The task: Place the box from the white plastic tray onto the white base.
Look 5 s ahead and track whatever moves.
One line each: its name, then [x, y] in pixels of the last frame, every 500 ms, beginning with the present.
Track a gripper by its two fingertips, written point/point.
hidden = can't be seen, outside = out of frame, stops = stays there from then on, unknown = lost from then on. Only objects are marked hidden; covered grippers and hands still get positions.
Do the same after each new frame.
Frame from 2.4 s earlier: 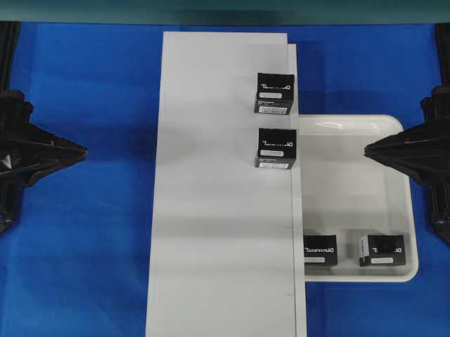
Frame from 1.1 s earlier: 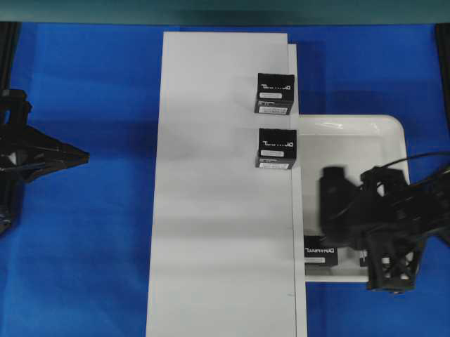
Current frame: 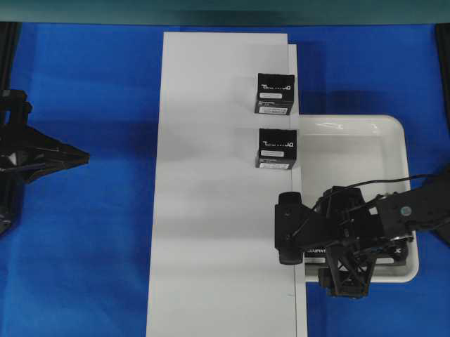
black Dynamixel box: [319, 251] [319, 251] [322, 244] [337, 218] [339, 203] [298, 204] [281, 205] [279, 206] [278, 208] stops
robot's right gripper: [319, 281]/[316, 230] [314, 275]/[312, 227] [318, 264]/[317, 235] [334, 239]/[336, 209] [339, 223]/[342, 191] [295, 224]/[297, 191] [273, 226]/[275, 194] [270, 229]/[272, 198] [268, 230]/[270, 199] stops

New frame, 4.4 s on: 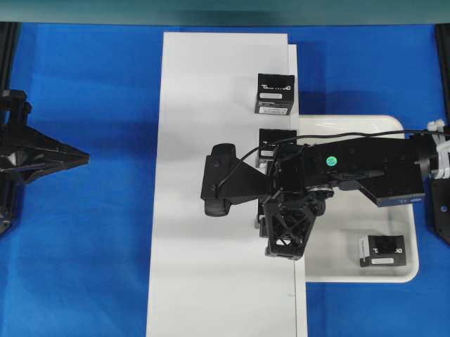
robot's left gripper: [69, 146]/[69, 146] [69, 146]/[69, 146] [69, 146]/[69, 146] [69, 146]/[69, 146] [69, 146]/[69, 146] [69, 145]/[69, 145] [69, 150]/[69, 150] [69, 153]/[69, 153] [65, 153]/[65, 153] [56, 159]/[56, 159] [50, 163]/[50, 163]
robot's right gripper: [269, 232]/[270, 202] [269, 231]/[269, 201] [268, 228]/[269, 198] [273, 236]/[272, 186] [269, 236]/[268, 185] [265, 233]/[264, 180] [283, 222]/[280, 164] [333, 211]/[327, 149] [383, 204]/[377, 142] [409, 203]/[401, 141] [421, 203]/[412, 141]

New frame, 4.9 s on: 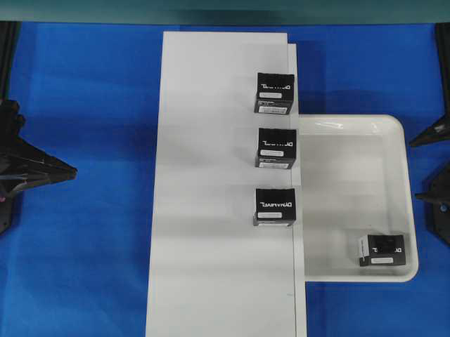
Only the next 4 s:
robot's left gripper: [50, 162]/[50, 162] [49, 162]/[49, 162] [48, 162]/[48, 162] [50, 164]/[50, 164] [43, 162]/[43, 162] [38, 164]/[38, 164] stops
robot's right gripper: [419, 204]/[411, 141] [431, 195]/[424, 132] [440, 192]/[436, 132] [440, 192]/[435, 132] [431, 193]/[426, 134] [422, 197]/[418, 140] [422, 195]/[417, 137] [421, 197]/[416, 139] [420, 198]/[415, 140]

